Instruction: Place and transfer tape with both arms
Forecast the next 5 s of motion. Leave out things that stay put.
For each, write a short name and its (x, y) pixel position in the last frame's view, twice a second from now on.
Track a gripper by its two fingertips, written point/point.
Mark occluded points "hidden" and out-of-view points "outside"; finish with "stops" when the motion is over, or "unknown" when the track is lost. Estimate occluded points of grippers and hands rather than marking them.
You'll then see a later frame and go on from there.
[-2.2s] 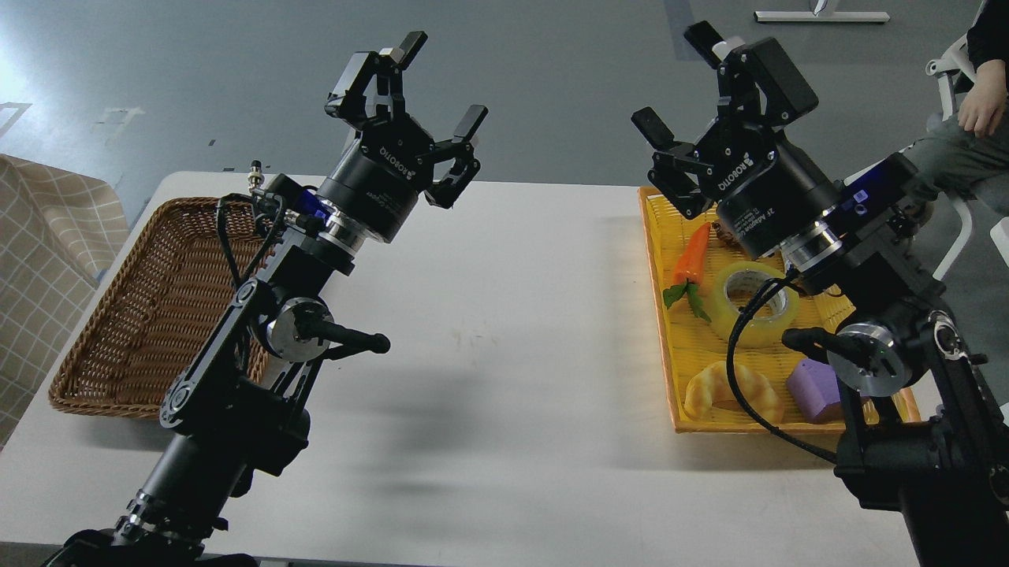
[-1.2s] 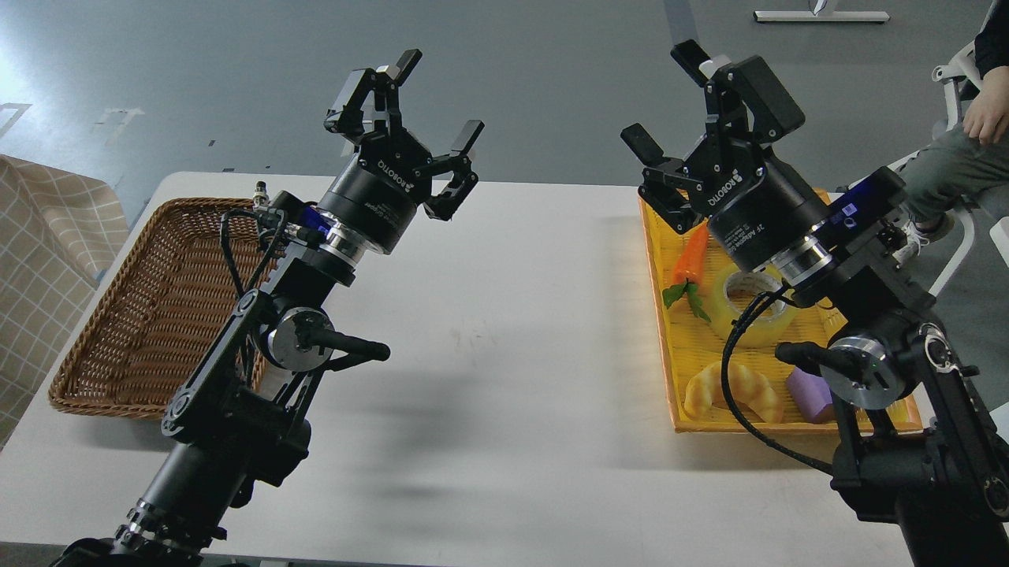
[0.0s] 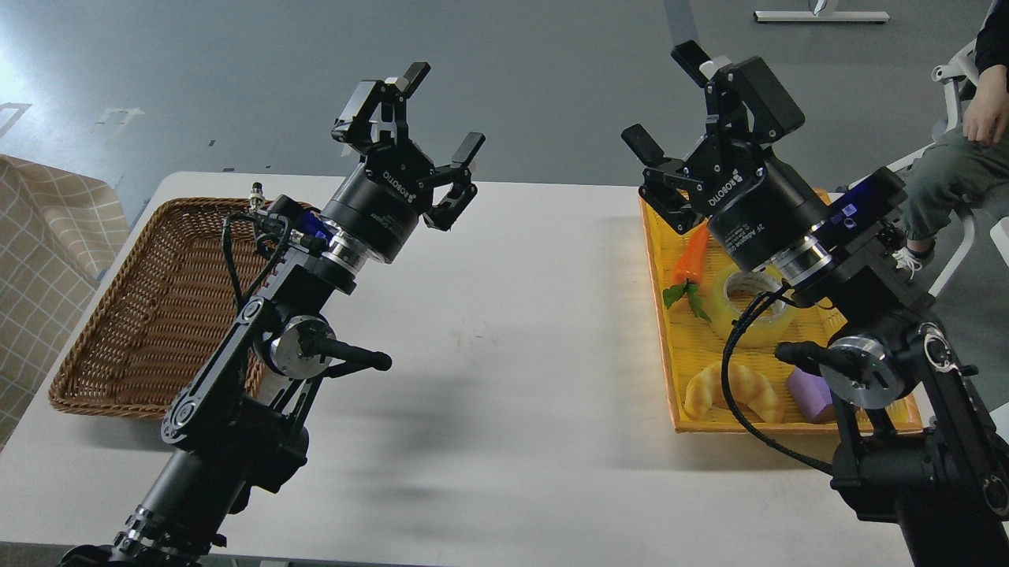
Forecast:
robot's left gripper: (421, 66)/(474, 130) (418, 68)/(471, 132) (418, 66)/(471, 130) (403, 56)/(461, 119) (395, 58)/(453, 120) (378, 59)/(439, 120) (387, 68)/(445, 128) stops
robot's right gripper: (681, 46)/(631, 124) (684, 42)/(632, 120) (703, 24)/(646, 104) (701, 22)/(649, 102) (776, 73)/(778, 133) (995, 81)/(987, 147) outside (897, 194)/(949, 226) (810, 239)/(875, 247) (800, 264)/(863, 270) (781, 271)/(840, 276)

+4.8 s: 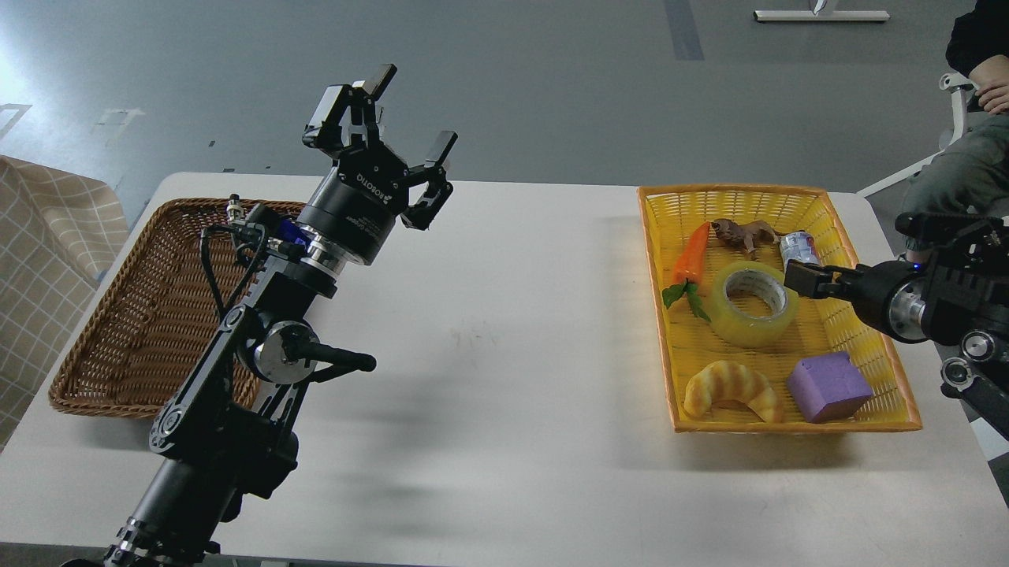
yellow tape roll: (752, 304) (752, 304) (752, 304) (752, 304) (752, 304) (752, 304) (745, 308) (747, 279) (751, 230) (658, 179) (542, 168)
robot's right gripper: (789, 267)/(850, 273) (781, 275)/(835, 278) (764, 281)/(810, 284) (760, 290)/(800, 294) (768, 296)/(798, 298) (769, 298)/(791, 300) (768, 301)/(779, 301) (774, 292)/(780, 292) (788, 230)/(794, 231) (708, 144)/(712, 144) (567, 159)/(570, 159)

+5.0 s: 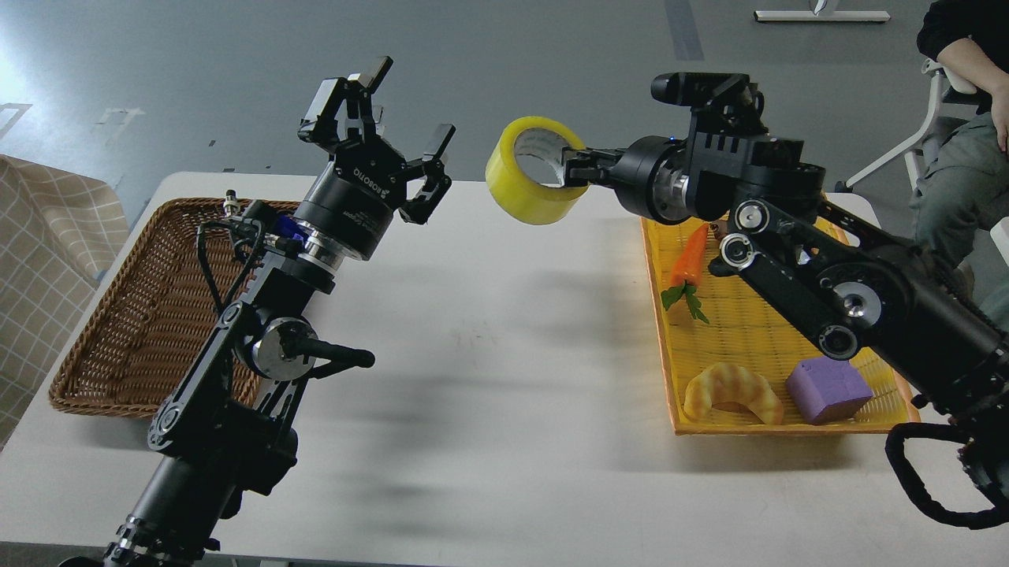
yellow tape roll: (538, 170) (473, 275) (493, 309) (500, 326) (505, 342) (507, 342) (510, 348) stops
robot's left gripper: (384, 60)/(443, 121) (381, 57)/(441, 118) (379, 56)/(440, 117) (378, 58)/(438, 119) (376, 58)/(437, 119) (374, 56)/(436, 117) (372, 57)/(434, 117) (373, 53)/(435, 113) (383, 64)/(438, 127) (366, 42)/(430, 102) (376, 39)/(439, 101)
robot's right gripper: (563, 163)/(565, 163) (499, 267)/(501, 266) (517, 291)/(519, 291) (523, 310)/(525, 309) (528, 325)/(530, 324) (528, 324)/(534, 323) (509, 324)/(552, 313) (487, 224)/(549, 225) (540, 92)/(574, 144) outside/(654, 52) outside/(669, 34)

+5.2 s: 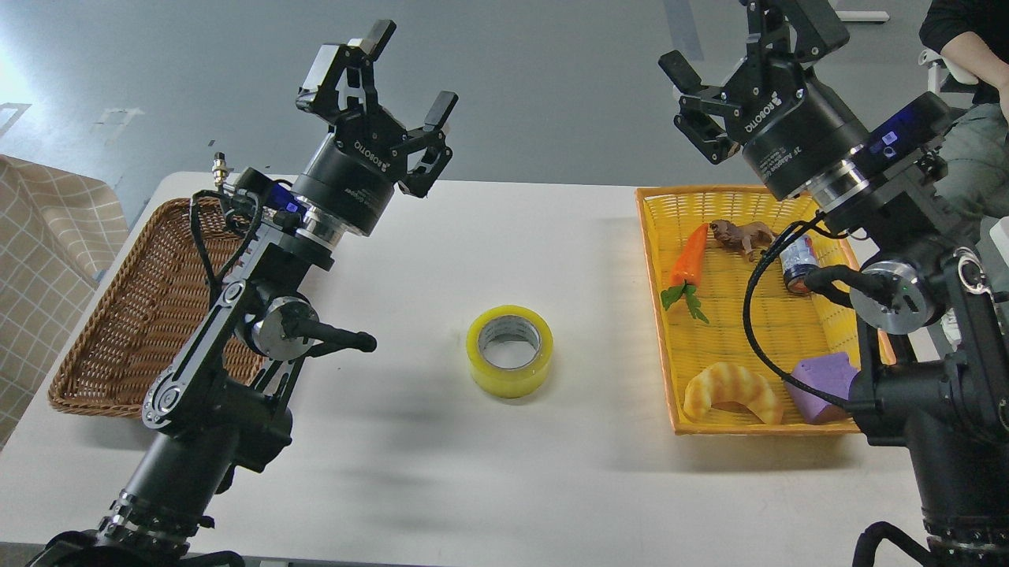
yellow tape roll: (511, 351) (511, 351) (511, 351) (511, 351) (511, 351) (511, 351) (511, 351) (512, 354) (514, 357) (516, 347) (508, 299)
robot's left gripper: (392, 24)/(447, 90) (517, 152)/(486, 173) (506, 230)/(457, 213) (524, 302)/(477, 280) (514, 317)/(466, 295) (528, 327)/(482, 296) (507, 323)/(470, 298) (501, 339)/(472, 317) (502, 337)/(495, 331) (506, 317)/(501, 312) (499, 279)/(493, 273)
robot's right gripper: outside/(668, 53) outside/(659, 72) outside/(658, 59) outside/(656, 42) outside/(653, 40) outside/(653, 43) outside/(655, 44) outside/(660, 53) outside/(662, 68) stops

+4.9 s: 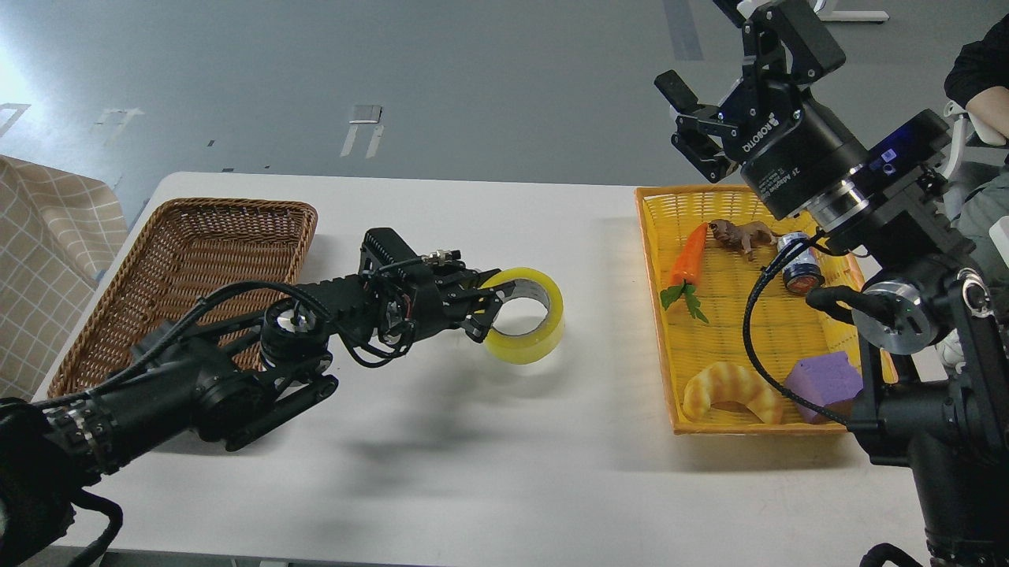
yellow tape roll: (520, 315) (439, 233) (319, 247) (200, 261) (185, 296) (174, 299) (175, 299) (175, 299) (175, 299) (175, 299) hidden
robot's left gripper: (512, 289)/(506, 284) (423, 192)/(417, 185) (254, 165)/(246, 158) (191, 230)/(183, 224) (171, 266)/(162, 259) (167, 277)/(144, 262) (168, 271)/(111, 240) (230, 154)/(170, 145) (395, 40)/(362, 65) outside outside
robot's right gripper: outside/(665, 69) outside/(664, 70) outside/(659, 76) outside/(659, 78) outside/(657, 80) (711, 6)/(659, 88) (710, 16)/(658, 96) (712, 14)/(660, 94) (707, 8)/(660, 89) outside/(662, 62) outside/(628, 28)

